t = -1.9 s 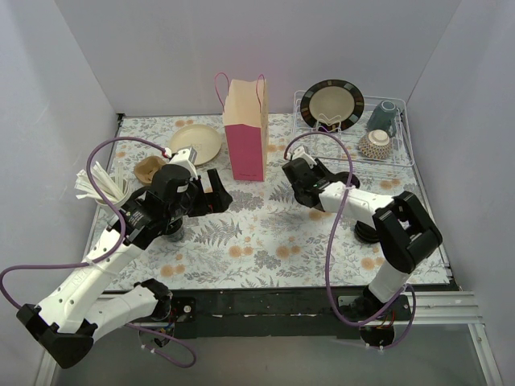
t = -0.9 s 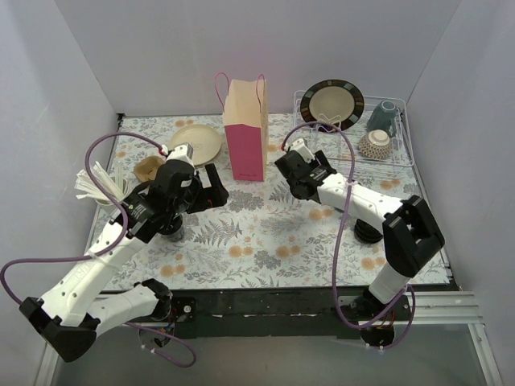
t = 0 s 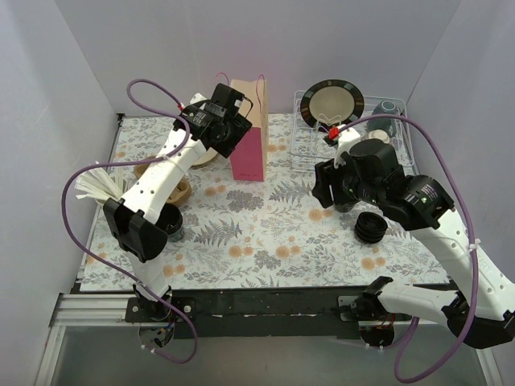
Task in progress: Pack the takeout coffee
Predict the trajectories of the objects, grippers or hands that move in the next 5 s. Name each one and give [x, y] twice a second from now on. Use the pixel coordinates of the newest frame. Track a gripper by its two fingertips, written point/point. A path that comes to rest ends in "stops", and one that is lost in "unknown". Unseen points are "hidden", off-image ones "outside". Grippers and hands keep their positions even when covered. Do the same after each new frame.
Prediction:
pink and tan paper bag: [247, 133] [247, 133] [248, 133] [253, 136] [256, 140] [258, 145] [258, 158] [269, 187] [294, 206] [292, 196] [280, 185]
robot's left gripper: [233, 147]/[245, 130] [238, 146]/[250, 128] [236, 141]/[247, 124] [237, 136]/[243, 125] [235, 133]/[244, 117] [240, 136]/[244, 130] [239, 153]/[240, 152] [250, 191]/[251, 190] [256, 191]/[257, 191] [251, 185]/[253, 185] [247, 176]/[248, 176]
robot's right gripper: [313, 191]/[330, 182] [318, 196]/[335, 186] [319, 196]/[336, 186] [317, 195]/[334, 185] [315, 194]/[331, 184] [316, 192]/[333, 181] [317, 163]/[336, 154] [321, 161]/[341, 155] [322, 162]/[342, 158] [323, 167]/[343, 163] [322, 167]/[342, 163]

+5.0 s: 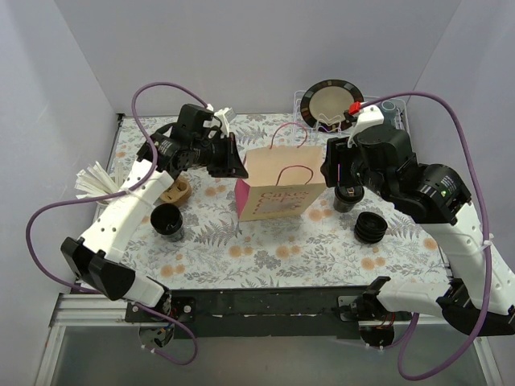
pink and tan paper bag: [280, 185] [278, 193] stops
robot's left gripper: [247, 176]/[249, 175] [240, 187]/[247, 187] [204, 159]/[234, 149] [158, 156]/[188, 145] [165, 161]/[190, 151] [152, 176]/[164, 161] [152, 181]/[163, 168] [153, 180]/[163, 169] [154, 182]/[163, 172] stops
robot's right gripper: [322, 167]/[342, 163] [320, 168]/[340, 164] [319, 169]/[339, 165] [318, 175]/[336, 170] [318, 188]/[335, 182] [321, 195]/[337, 190] [321, 195]/[338, 191] [320, 195]/[337, 191] stops

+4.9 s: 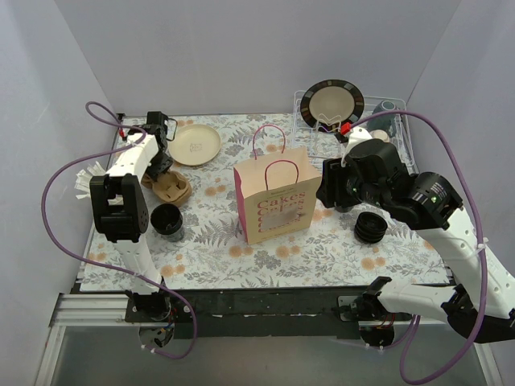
pink and tan paper bag: [277, 196] [277, 196] [277, 196] [277, 196] [277, 197] [278, 197] [278, 198] [277, 200] [277, 202] [275, 204] [273, 206]
brown cardboard cup carrier: [163, 178] [159, 172] [188, 131] [216, 99] [244, 116] [271, 133] [279, 145] [276, 152] [274, 160] [275, 169] [273, 181]
robot's left gripper: [154, 180]/[161, 174] [152, 174]/[159, 168] [167, 144]/[176, 139] [213, 93]/[223, 92] [252, 109]/[259, 112] [277, 128]/[284, 133] [275, 145]/[282, 151] [268, 150]/[275, 158] [274, 155]/[281, 162] [272, 163]/[279, 169] [267, 178]/[274, 184]
robot's right gripper: [317, 193]/[333, 189] [314, 193]/[330, 189] [315, 188]/[330, 184] [323, 182]/[339, 178] [323, 171]/[339, 169] [313, 163]/[329, 162] [311, 156]/[326, 156] [310, 169]/[323, 168] [315, 172]/[315, 172] stops

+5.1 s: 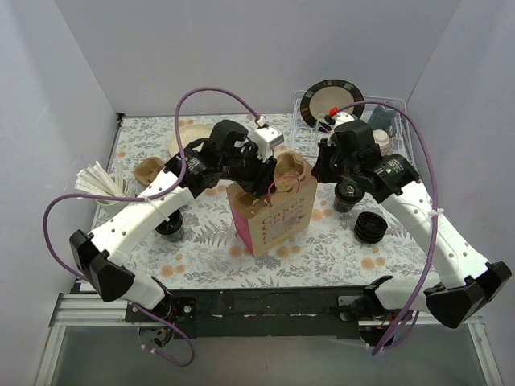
pink and tan paper bag: [272, 207] [274, 209] [276, 213] [274, 217] [273, 220] [272, 221] [271, 218] [272, 213] stops
brown cardboard cup carrier: [273, 184] [277, 193] [277, 205] [274, 212] [273, 216] [273, 219] [273, 219] hidden hidden hidden hidden
robot's left gripper: [268, 182]/[275, 189] [273, 188]/[281, 194] [274, 202]/[282, 208] [270, 206]/[278, 213] [271, 216]/[279, 222] [270, 205]/[289, 216] [274, 186]/[299, 195] [241, 178]/[268, 170] [224, 205]/[252, 193] [219, 175]/[241, 180] [234, 172]/[249, 180]
robot's right gripper: [313, 171]/[313, 171] [313, 174]/[313, 174] [313, 176]/[313, 176] [312, 178]/[312, 178] [312, 178]/[312, 178] [312, 178]/[312, 178] [312, 179]/[312, 179] [315, 180]/[315, 180] [315, 179]/[315, 179] [315, 182]/[315, 182] [316, 185]/[316, 185]

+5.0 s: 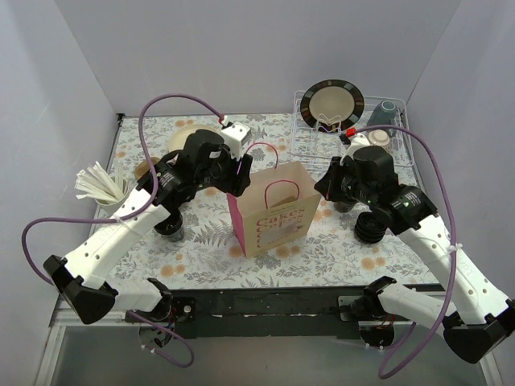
pink and tan paper bag: [273, 210] [273, 209] [273, 204] [275, 191] [277, 189] [273, 193] stops
brown cardboard cup carrier: hidden hidden [272, 206] [273, 196] [275, 194] [271, 197] [268, 200] [269, 199] stops
robot's left gripper: [234, 173]/[249, 181] [229, 174]/[245, 184] [237, 179]/[238, 180] [245, 165]/[246, 166] [249, 170]/[250, 172] [246, 166]/[247, 167] [244, 170]/[245, 171] [243, 170]/[244, 171] [245, 179]/[253, 189] [249, 187]/[250, 189] [250, 186]/[251, 187]
robot's right gripper: [316, 185]/[316, 185] [316, 187]/[316, 187] [313, 190]/[317, 189] [305, 188]/[318, 185] [309, 184]/[319, 182] [310, 178]/[322, 175] [308, 181]/[320, 178] [307, 181]/[319, 179] [312, 180]/[312, 180] [310, 191]/[310, 191] [310, 171]/[310, 171]

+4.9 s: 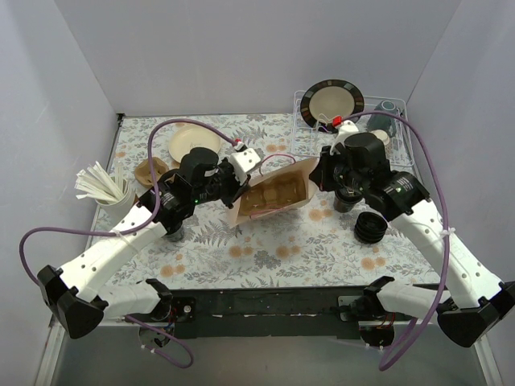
pink and tan paper bag: [272, 192] [269, 197] [270, 205] [271, 203] [273, 193] [275, 189] [274, 186] [281, 210] [290, 208] stops
brown cardboard cup carrier: [272, 195] [266, 202] [265, 204] [266, 200] [271, 185] [273, 184] [274, 191] [283, 214] [290, 213] stops
robot's left gripper: [250, 186]/[251, 188] [243, 178]/[247, 181] [248, 182]/[258, 195] [246, 187]/[247, 189] [250, 189]/[251, 190] [250, 191]/[251, 192] [255, 175]/[256, 176] [250, 185]/[262, 184] [249, 179]/[268, 179] [241, 140]/[267, 147] [268, 138]/[287, 148]
robot's right gripper: [311, 175]/[311, 175] [304, 180]/[304, 180] [305, 191]/[305, 191] [302, 174]/[302, 174] [300, 168]/[300, 168] [303, 168]/[303, 168] [300, 164]/[300, 164] [289, 155]/[296, 153] [289, 133]/[308, 130] [317, 153]/[336, 155] [323, 197]/[339, 199]

